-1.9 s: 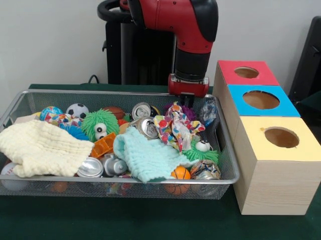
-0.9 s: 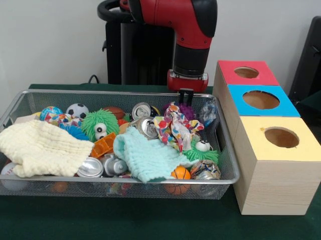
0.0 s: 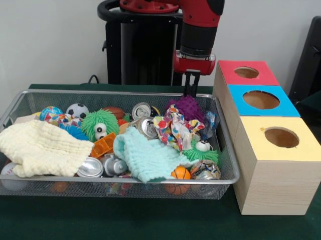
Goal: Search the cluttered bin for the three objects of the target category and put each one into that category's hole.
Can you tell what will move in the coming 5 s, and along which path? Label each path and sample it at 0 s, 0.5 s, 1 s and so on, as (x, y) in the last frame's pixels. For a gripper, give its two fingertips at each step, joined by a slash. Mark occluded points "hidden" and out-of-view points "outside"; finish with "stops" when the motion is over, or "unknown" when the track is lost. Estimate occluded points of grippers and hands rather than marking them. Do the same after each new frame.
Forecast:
purple spiky ball: (186, 110) (187, 109) (187, 109) (183, 113) (180, 116) stops
colorful polka-dot wrapper: (177, 128) (177, 127) (177, 127) (187, 121) (195, 118) stops
gripper: (188, 96)/(188, 96) (188, 94)/(188, 94) (188, 92)/(188, 92) (189, 87)/(189, 87) (190, 81)/(190, 81) (188, 81)/(188, 81) (187, 82)/(187, 82) (187, 84)/(187, 84) stops

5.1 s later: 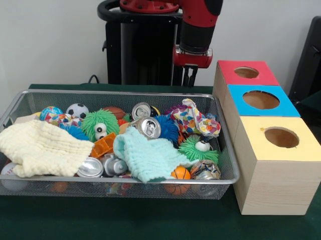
gripper: (186, 86)/(186, 86) (184, 87)/(184, 87) (182, 89)/(182, 89) (181, 86)/(181, 86) (183, 81)/(183, 81) (184, 79)/(184, 79) (185, 77)/(185, 77) (186, 74)/(186, 74) (187, 74)/(187, 74) (187, 75)/(187, 75) (187, 77)/(187, 77)

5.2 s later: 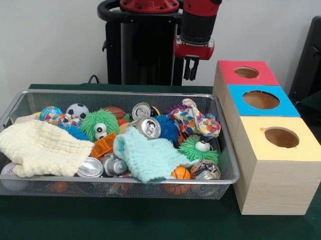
gripper: (187, 79)/(187, 79) (190, 80)/(190, 80) (193, 81)/(193, 81) (194, 84)/(194, 84) (195, 90)/(195, 90) (196, 98)/(196, 98) (199, 105)/(199, 105) (205, 107)/(205, 107) (203, 108)/(203, 108) (194, 110)/(194, 110) (194, 111)/(194, 111)

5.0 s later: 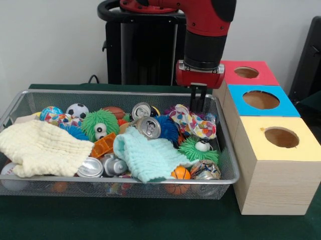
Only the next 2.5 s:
purple spiky ball: (181, 117) (180, 117) (180, 116) (181, 117) (183, 119) (186, 123)
colorful polka-dot wrapper: (192, 123) (193, 122) (194, 121) (193, 121) (192, 123) (186, 129)
gripper: (194, 111)/(194, 111) (196, 111)/(196, 111) (200, 110)/(200, 110) (188, 114)/(188, 114) (168, 123)/(168, 123) (164, 136)/(164, 136)

